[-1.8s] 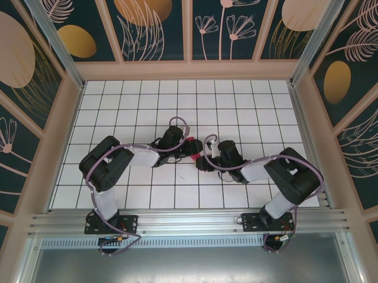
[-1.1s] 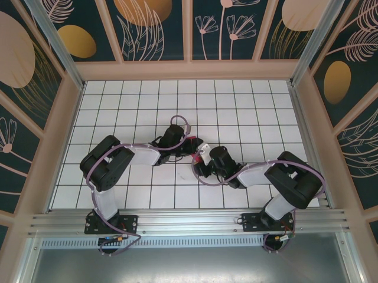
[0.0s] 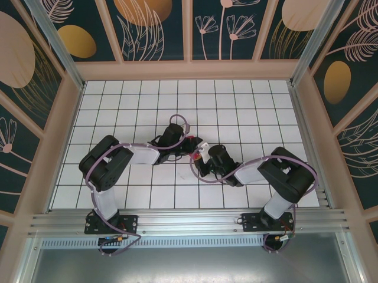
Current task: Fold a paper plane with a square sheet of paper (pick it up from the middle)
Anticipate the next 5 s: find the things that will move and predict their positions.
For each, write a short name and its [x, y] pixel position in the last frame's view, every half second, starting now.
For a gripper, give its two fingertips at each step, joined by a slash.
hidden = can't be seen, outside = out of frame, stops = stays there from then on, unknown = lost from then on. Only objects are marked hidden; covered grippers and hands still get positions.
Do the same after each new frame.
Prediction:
robot's left gripper: [195, 147]/[203, 145] [190, 146]/[198, 143] [191, 146]/[199, 143] [190, 150]/[196, 148] [190, 153]/[197, 151] stops

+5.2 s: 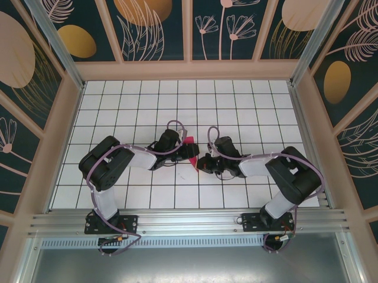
robot's left gripper: [193, 153]/[199, 151] [193, 153]/[199, 151] [194, 153]/[200, 151] [194, 153]/[200, 151] [194, 152]/[200, 151] [193, 151]/[199, 150] [192, 147]/[197, 146] [190, 144]/[195, 144] [188, 141]/[193, 141] stops

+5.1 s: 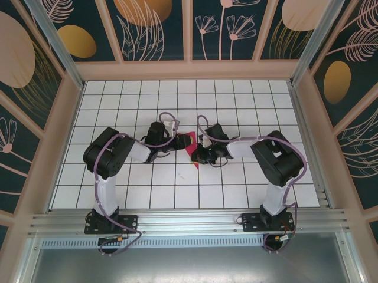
robot's left gripper: [187, 141]/[192, 140] [185, 137]/[190, 136] [180, 130]/[186, 129] [174, 142]/[181, 140] [178, 148]/[184, 144] [180, 149]/[186, 145] [180, 149]/[186, 145] [177, 151]/[180, 149] [170, 144]/[175, 140] [166, 146]/[171, 143] [166, 146]/[171, 143]
robot's right gripper: [192, 161]/[192, 161] [193, 164]/[194, 164] [194, 164]/[194, 164] [202, 141]/[207, 143] [196, 149]/[202, 151] [192, 153]/[197, 154] [188, 154]/[190, 154] [184, 155]/[185, 155] [194, 148]/[195, 148] [193, 152]/[197, 152] [193, 152]/[195, 152]

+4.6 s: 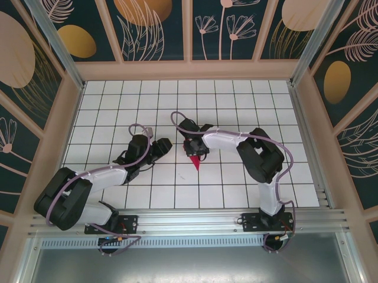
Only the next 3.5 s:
robot's left gripper: [166, 146]/[171, 143] [165, 147]/[171, 143] [159, 144]/[165, 141] [130, 139]/[146, 134] [95, 146]/[117, 138] [98, 137]/[120, 131] [96, 132]/[117, 127] [97, 131]/[118, 126]
robot's right gripper: [193, 152]/[196, 152] [192, 152]/[196, 151] [188, 141]/[197, 140] [234, 115]/[258, 120] [263, 141]/[283, 149] [260, 127]/[280, 132] [256, 128]/[276, 131] [256, 127]/[275, 131]

